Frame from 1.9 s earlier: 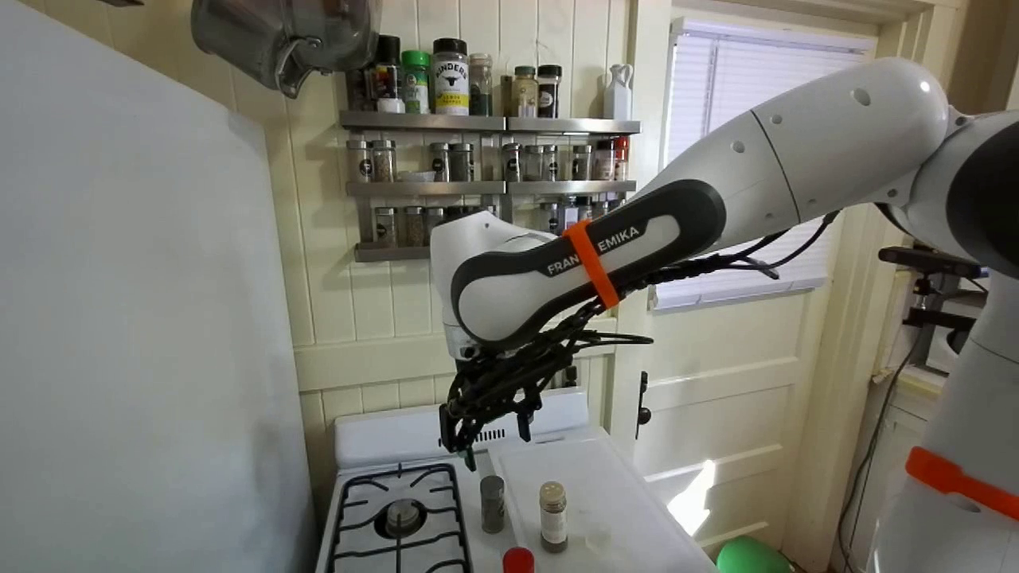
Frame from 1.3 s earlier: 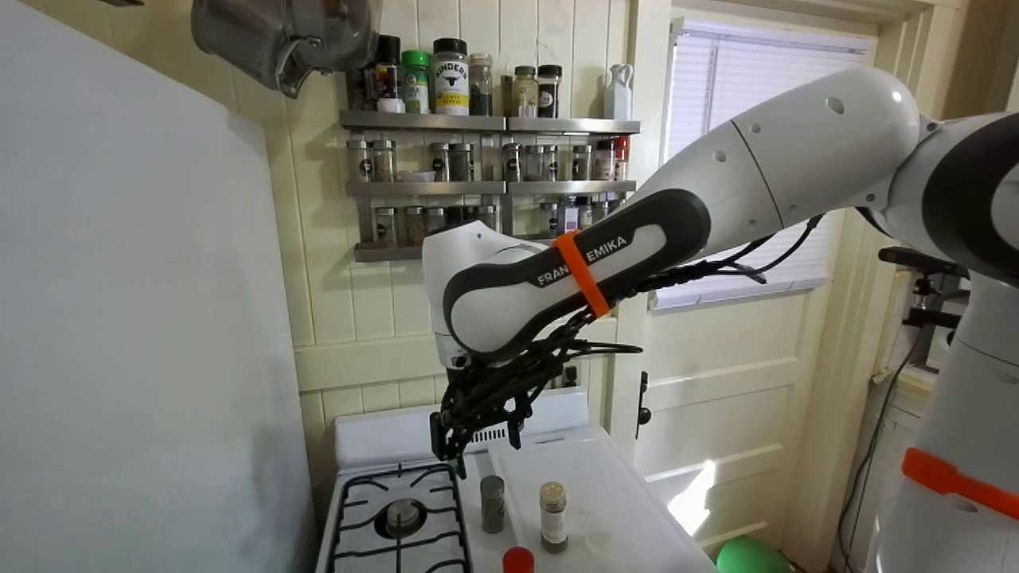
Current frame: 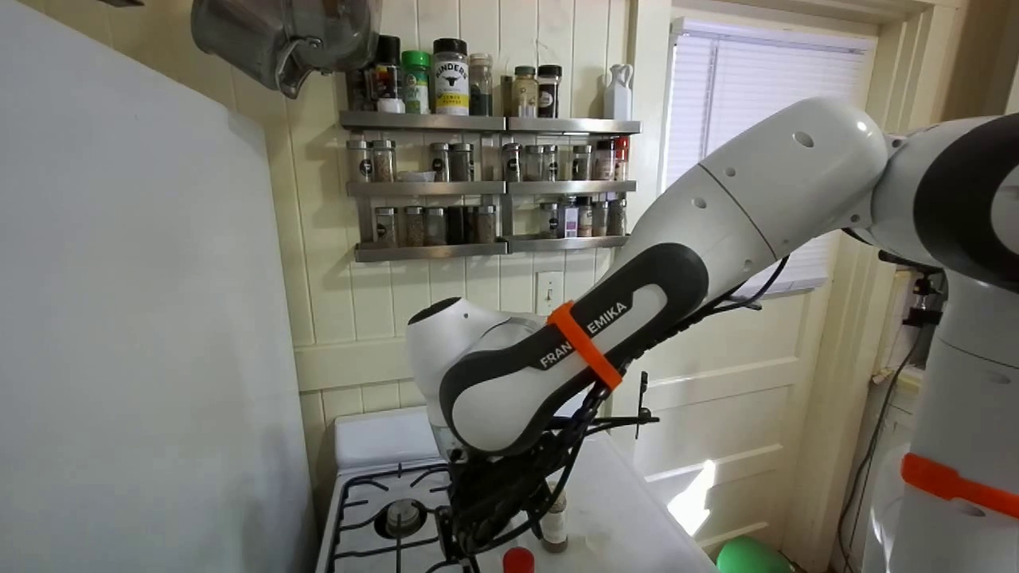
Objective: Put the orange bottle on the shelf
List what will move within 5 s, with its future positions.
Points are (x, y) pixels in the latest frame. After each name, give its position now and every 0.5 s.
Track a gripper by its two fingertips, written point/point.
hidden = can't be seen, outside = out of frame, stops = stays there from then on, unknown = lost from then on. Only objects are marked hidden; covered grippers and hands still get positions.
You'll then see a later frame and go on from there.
gripper: (536, 533)/(481, 570) (547, 525)/(495, 562) (525, 523)/(472, 554) (514, 538)/(459, 566) (517, 556)/outside (521, 559)/outside (534, 568)/outside (555, 567)/outside (561, 549)/(501, 566) (558, 539)/(500, 557) (548, 539)/(490, 558)

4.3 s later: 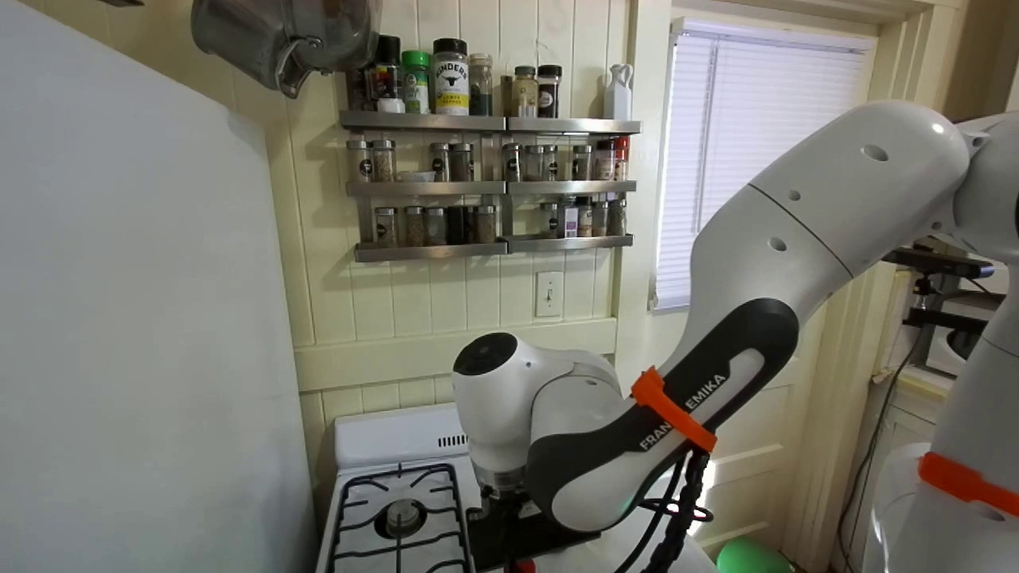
orange spice bottle with red cap: (519, 567) (519, 567) (519, 567) (519, 567) (519, 567) (518, 567) (514, 568) (518, 552) (531, 525) (557, 481) (566, 459)
gripper: (560, 540)/(502, 559) (551, 538)/(493, 556) (542, 543)/(484, 563) (533, 551)/(475, 571) (531, 564)/outside outside outside (521, 553)/(489, 565) (541, 497)/(508, 511) (564, 447)/(531, 461) (575, 428)/(542, 440)

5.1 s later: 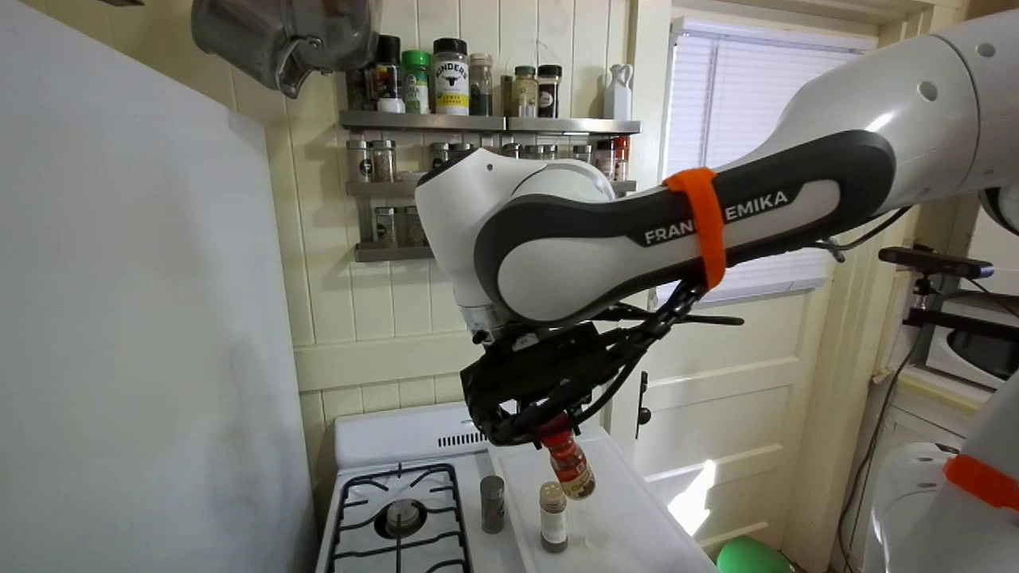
orange spice bottle with red cap: (567, 457) (578, 440) (603, 403) (604, 394) (609, 385) (604, 380) (584, 386) (584, 397) (592, 408) (590, 419) (577, 427)
gripper: (575, 428)/(542, 441) (587, 414)/(554, 424) (615, 382)/(583, 389) (615, 369)/(587, 377) (620, 368)/(592, 375) (618, 361)/(593, 365) (595, 373)/(571, 377) (592, 379)/(569, 382) (603, 392)/(580, 393) (608, 407)/(586, 407) (591, 415)/(569, 415)

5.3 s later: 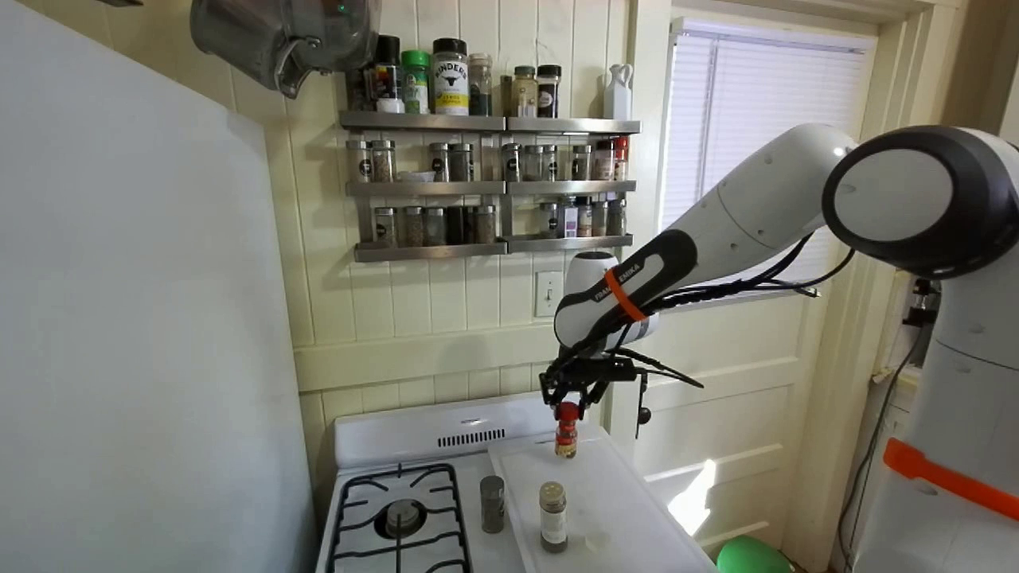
orange spice bottle with red cap: (567, 430) (549, 430) (543, 430) (539, 431) stops
gripper: (579, 418)/(559, 419) (562, 417)/(542, 419) (549, 418)/(529, 420) (552, 411)/(515, 416) (562, 401)/(524, 410) (568, 403)/(531, 414) (571, 406)/(534, 418) (557, 418)/(522, 432) (558, 419)/(524, 436) stops

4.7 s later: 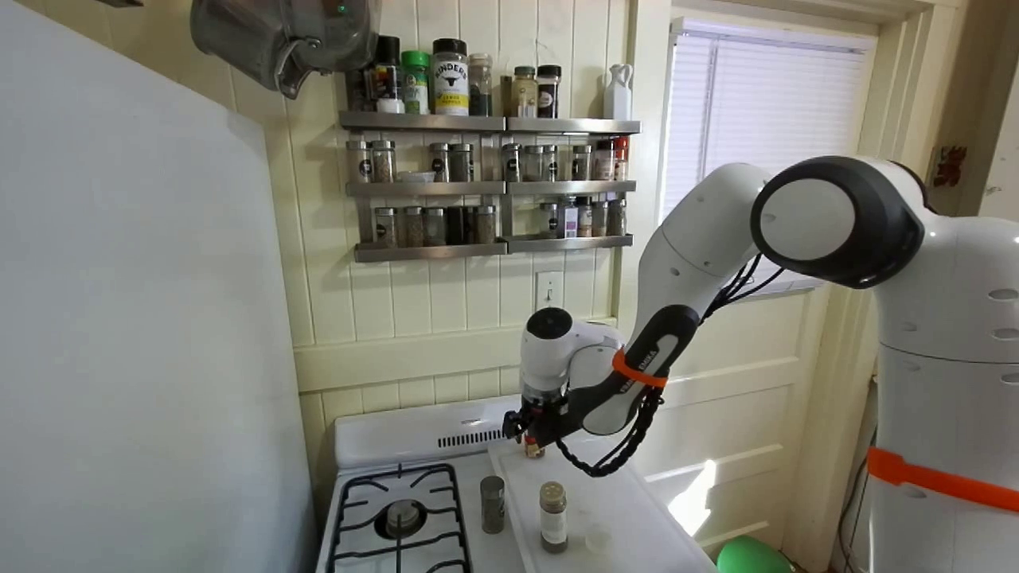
gripper: (554, 422)/(519, 439) (555, 427)/(520, 444) (555, 426)/(522, 442) (549, 431)/(527, 442) (546, 430)/(528, 439) (544, 419)/(526, 427) (563, 370)/(544, 378) (583, 322)/(563, 329) (590, 311)/(570, 317) (591, 310)/(570, 317) (591, 280)/(570, 286)

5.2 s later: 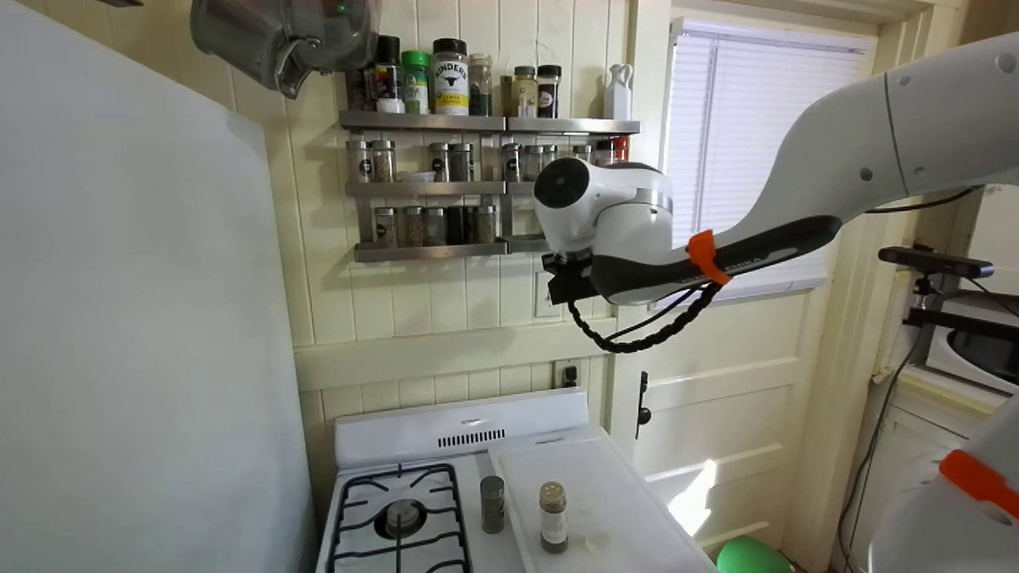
gripper: (596, 267)/(574, 272) (619, 223)/(596, 228) (636, 185)/(612, 189) (635, 185)/(612, 189) (640, 160)/(616, 165) (643, 143)/(619, 149) (633, 125)/(610, 131) (626, 124)/(604, 130) (630, 113)/(607, 119) (632, 102)/(610, 107) (629, 100)/(607, 105)

